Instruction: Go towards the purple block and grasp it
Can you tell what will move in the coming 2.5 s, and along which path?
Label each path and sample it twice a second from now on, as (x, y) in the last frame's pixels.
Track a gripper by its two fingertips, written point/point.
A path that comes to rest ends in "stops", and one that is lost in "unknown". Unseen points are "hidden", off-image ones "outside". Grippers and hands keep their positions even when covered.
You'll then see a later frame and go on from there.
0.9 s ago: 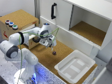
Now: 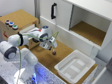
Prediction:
gripper: (53, 48)/(49, 46) (55, 51)/(50, 48) (56, 52)/(51, 49) (56, 51)/(51, 48) (56, 52)/(51, 49) (57, 53)/(52, 50)

